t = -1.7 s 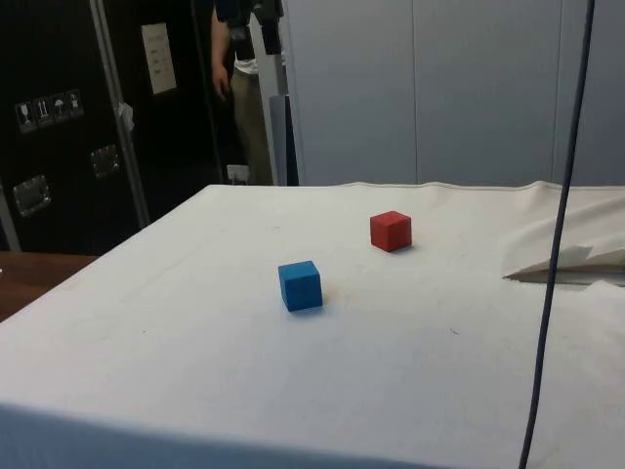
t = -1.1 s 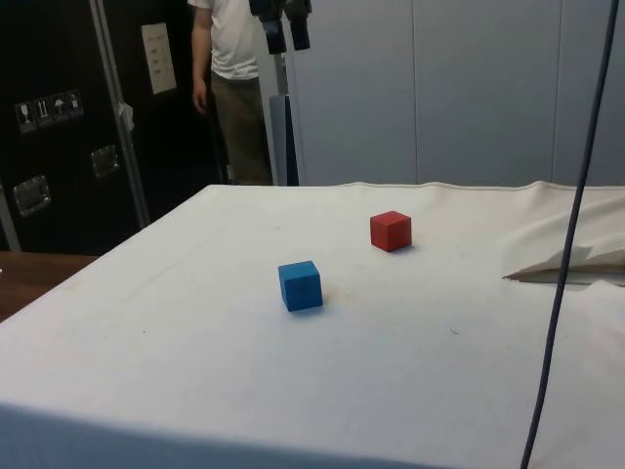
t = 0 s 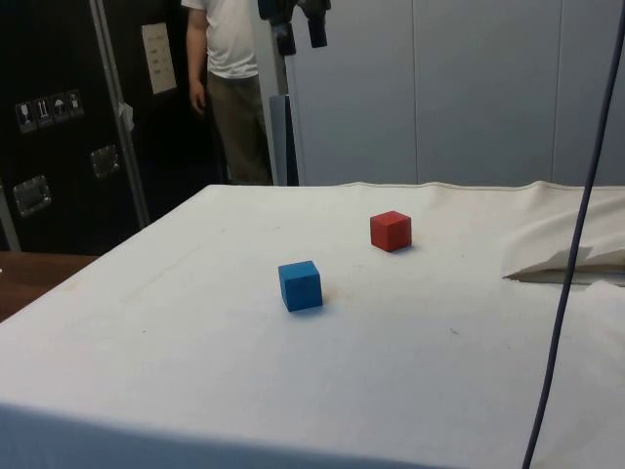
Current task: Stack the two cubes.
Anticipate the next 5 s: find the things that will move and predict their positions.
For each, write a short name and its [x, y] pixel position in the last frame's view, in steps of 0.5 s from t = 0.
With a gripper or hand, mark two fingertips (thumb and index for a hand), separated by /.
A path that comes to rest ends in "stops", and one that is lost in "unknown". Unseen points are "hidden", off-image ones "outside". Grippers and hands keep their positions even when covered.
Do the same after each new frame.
black two-finger gripper: [287, 54]/[319, 46] [288, 55]/[322, 46] [289, 64]/[325, 54] [291, 86]/[327, 73] [294, 119]/[332, 104] [299, 141]/[341, 123] [302, 148]/[345, 130] [306, 152]/[350, 134] [312, 153]/[356, 135] [320, 159]/[364, 142] [323, 170]/[366, 154]

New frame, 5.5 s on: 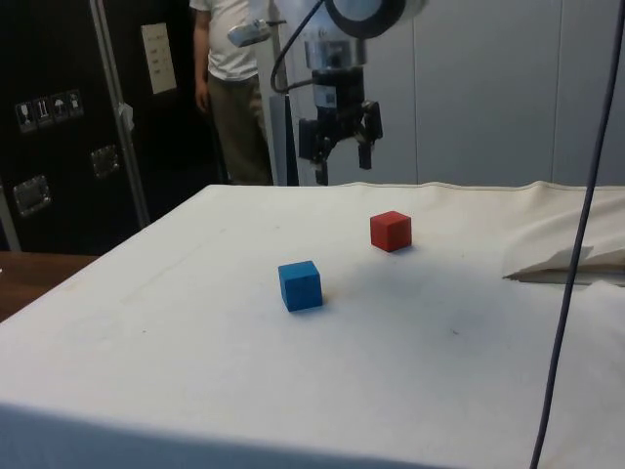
red cube: [391, 231] [391, 231] [391, 231] [391, 231] [391, 231] [392, 231] [394, 229] [388, 216] [378, 194] [369, 175] [360, 171]
black two-finger gripper: [322, 184]/[365, 168] [343, 191]/[386, 175] [360, 202]/[402, 187] [368, 218]/[409, 202] [371, 231]/[412, 214] [374, 236]/[410, 219] [377, 237]/[405, 220] [371, 225]/[398, 208] [361, 203]/[388, 186] [352, 184]/[378, 167] [342, 181]/[368, 163]
hand on the left: [207, 105]/[206, 113] [204, 101]/[203, 111] [206, 105]/[205, 113] [208, 101]/[207, 109] [223, 85]/[220, 93] [235, 62]/[231, 71] [230, 71]/[228, 79] [221, 88]/[217, 96] stops

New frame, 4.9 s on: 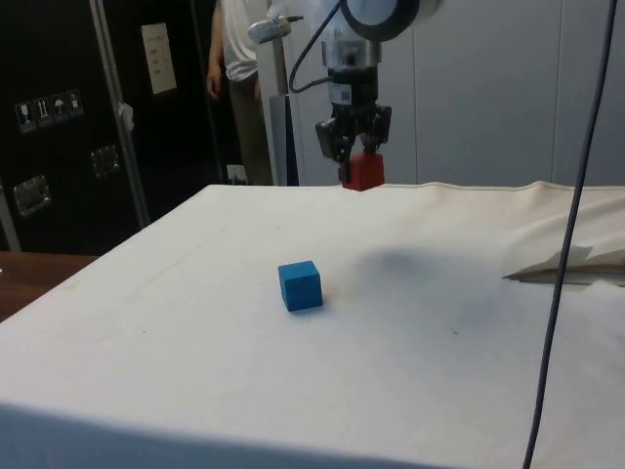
red cube: [362, 171] [351, 170] [342, 168] [328, 169] [312, 171] [297, 175] [284, 181] [274, 189] [266, 198] [259, 208] [262, 220]
black two-finger gripper: [345, 181]/[370, 163] [333, 182]/[357, 163] [323, 181]/[347, 160] [310, 182]/[332, 160] [294, 184]/[315, 162] [279, 189]/[300, 166] [264, 196]/[285, 171] [253, 204]/[276, 178] [245, 214]/[269, 187] [237, 224]/[263, 196] [240, 234]/[268, 207]

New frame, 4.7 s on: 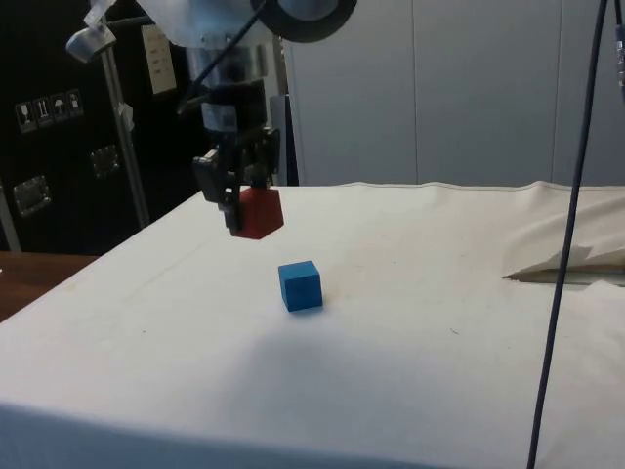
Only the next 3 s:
red cube: [256, 212] [266, 225] [279, 239] [292, 250] stops
black two-finger gripper: [233, 228]/[261, 199] [245, 239]/[273, 212] [260, 252]/[287, 225] [272, 263]/[298, 236] [271, 263]/[304, 234] [264, 255]/[303, 227] [260, 246]/[298, 221]

